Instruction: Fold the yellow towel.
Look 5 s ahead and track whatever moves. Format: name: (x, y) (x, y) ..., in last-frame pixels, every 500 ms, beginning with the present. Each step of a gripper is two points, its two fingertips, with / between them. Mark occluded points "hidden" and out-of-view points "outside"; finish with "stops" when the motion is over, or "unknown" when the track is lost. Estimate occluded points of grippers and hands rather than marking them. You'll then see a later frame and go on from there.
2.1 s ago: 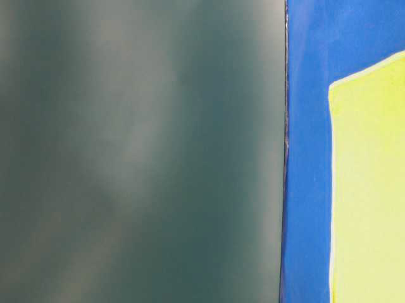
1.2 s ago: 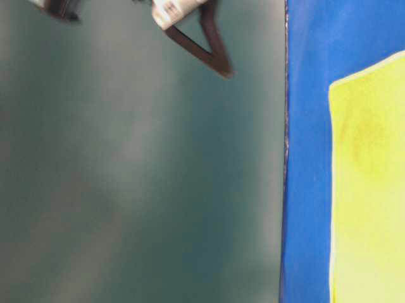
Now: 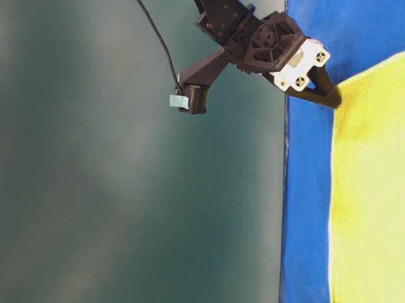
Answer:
yellow towel: (370, 184) (370, 186) (357, 186) (363, 180) (389, 164) (400, 158) (400, 154) (400, 151) (400, 151) (400, 164) (401, 180)
right gripper: (339, 105)/(336, 104) (336, 107)/(334, 105) (304, 105)/(302, 103) (319, 95)/(316, 93) (370, 73)/(367, 72) (399, 64)/(398, 62) (404, 55)/(404, 54) (400, 60)/(399, 60) (392, 77)/(388, 79) (396, 83)/(393, 84) (404, 82)/(404, 81)

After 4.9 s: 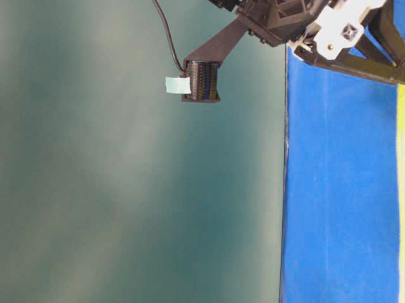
yellow towel: (401, 180) (400, 180) (391, 158) (360, 163) (329, 168) (308, 160) (321, 109) (333, 57) (319, 15) (349, 47) (359, 91)
right gripper: (404, 82)/(404, 81) (404, 81)/(404, 80) (384, 74)/(381, 73) (330, 76)/(327, 74) (275, 78)/(273, 76) (232, 80)/(230, 78) (230, 82)/(228, 80) (227, 84)/(225, 82) (233, 42)/(231, 40) (258, 86)/(256, 84) (270, 129)/(268, 127)
left gripper: outside outside outside outside outside (255, 246)/(248, 242) (267, 135)/(260, 131) (280, 24)/(272, 21) outside (404, 22)/(404, 22) (404, 122)/(404, 119)

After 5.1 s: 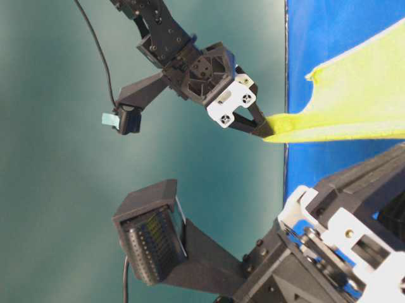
yellow towel: (359, 98) (355, 105) (355, 117) (360, 117) (361, 116) (361, 116) (361, 116) (361, 116) (360, 116) (355, 117) (342, 120)
right gripper: (271, 135)/(270, 133) (274, 142)/(269, 140) (264, 136)/(259, 134) (225, 80)/(221, 79) (182, 15)/(179, 15) (198, 25)/(195, 25) (264, 71)/(260, 69) (320, 85)/(316, 82) (324, 83)/(322, 81) (316, 82)/(314, 80) (285, 83)/(284, 81)
left gripper: (404, 139)/(404, 136) (404, 155)/(404, 143) (386, 207)/(354, 184) (258, 278)/(243, 250) (187, 290)/(182, 287) (194, 270)/(188, 267) (245, 201)/(239, 198) (311, 165)/(307, 163) (322, 161)/(319, 160) (311, 163)/(308, 162) (283, 163)/(280, 162)

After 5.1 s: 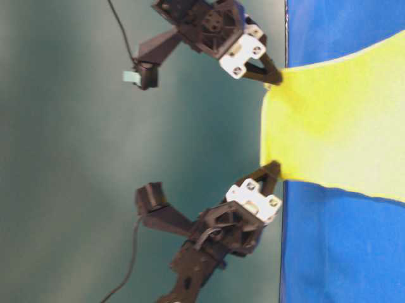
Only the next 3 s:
yellow towel: (339, 120) (340, 121) (358, 118) (369, 114) (376, 112) (376, 116) (376, 117)
right gripper: (280, 83)/(278, 81) (284, 74)/(282, 73) (325, 63)/(322, 62) (360, 55)/(355, 55) (387, 41)/(370, 46) (280, 21)/(264, 30) outside
left gripper: (278, 163)/(275, 162) (291, 175)/(286, 172) (341, 183)/(334, 177) (381, 186)/(372, 176) (404, 189)/(387, 179) (290, 251)/(273, 229) outside

